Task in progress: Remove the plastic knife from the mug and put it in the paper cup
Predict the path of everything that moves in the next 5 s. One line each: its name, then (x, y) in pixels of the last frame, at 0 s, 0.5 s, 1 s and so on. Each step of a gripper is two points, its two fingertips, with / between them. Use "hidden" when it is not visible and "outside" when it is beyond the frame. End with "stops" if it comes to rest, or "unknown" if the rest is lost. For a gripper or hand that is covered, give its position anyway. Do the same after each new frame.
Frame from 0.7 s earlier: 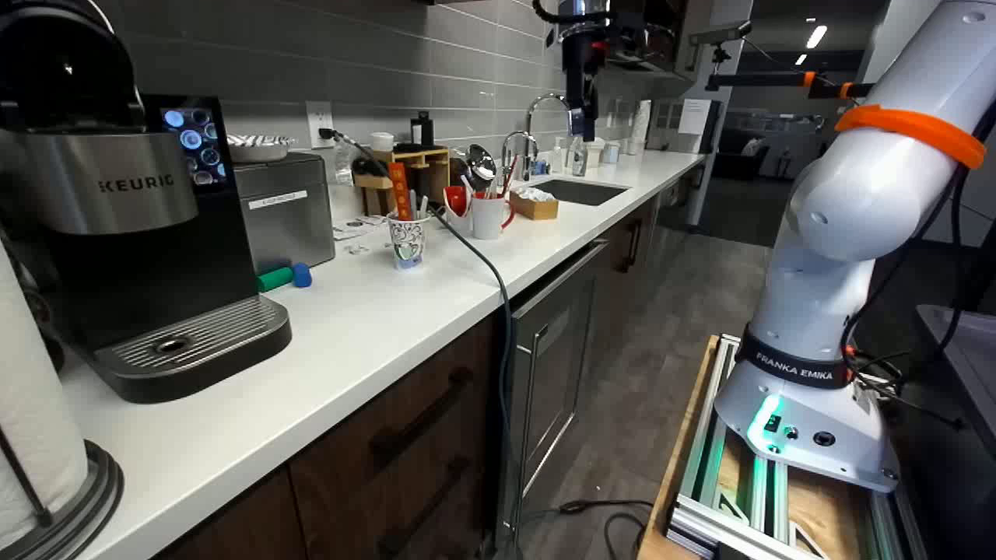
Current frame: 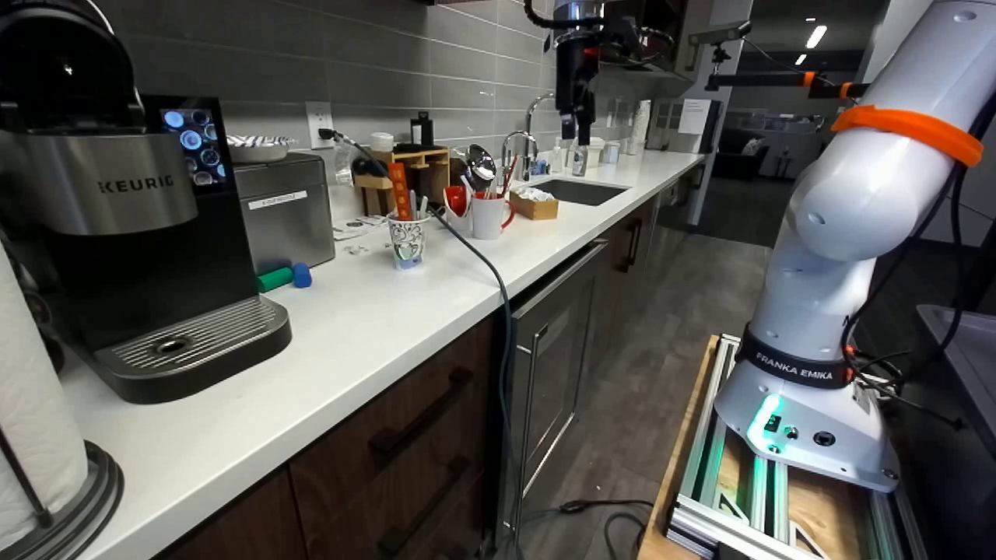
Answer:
gripper: (584, 145)/(571, 140) (558, 178)/(531, 179) (543, 172)/(510, 166) (540, 171)/(504, 166) (528, 176)/(492, 174) (515, 184)/(482, 183) (514, 185)/(481, 184) (503, 188)/(473, 181) (494, 197)/(479, 192) (488, 193)/(487, 193) (495, 172)/(493, 171)

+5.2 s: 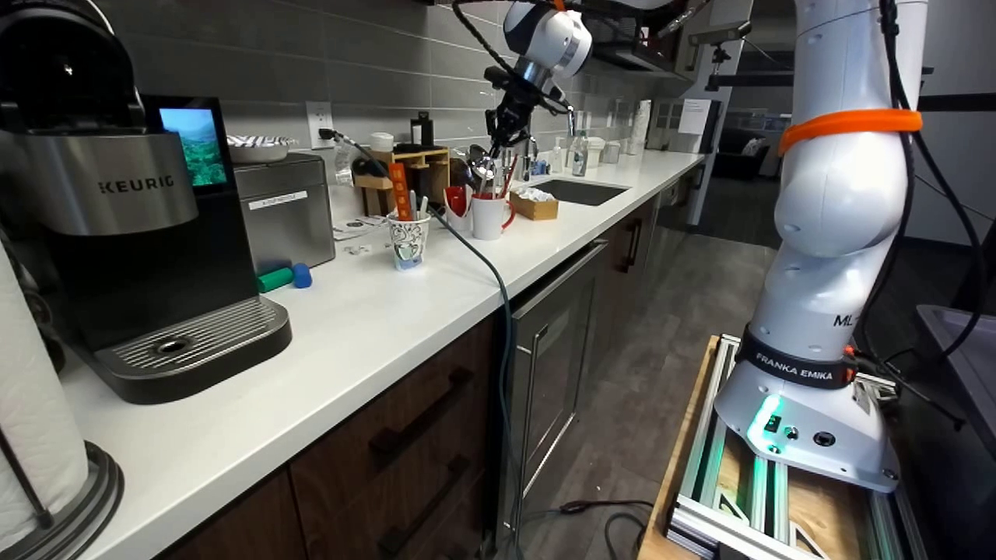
white plastic knife: (482, 176) (456, 148) (438, 152) (424, 154) (421, 155) (424, 170) (422, 179) (415, 187) (414, 199) (414, 212) (414, 219)
gripper: (494, 159)/(492, 158) (474, 126)/(473, 125) (436, 124)/(434, 122) (441, 136)/(439, 135) (429, 138)/(426, 137) (434, 154)/(432, 154) (427, 159)/(425, 159) (419, 166)/(416, 166) (414, 180)/(412, 180) (423, 195)/(416, 196) (437, 182)/(406, 184)

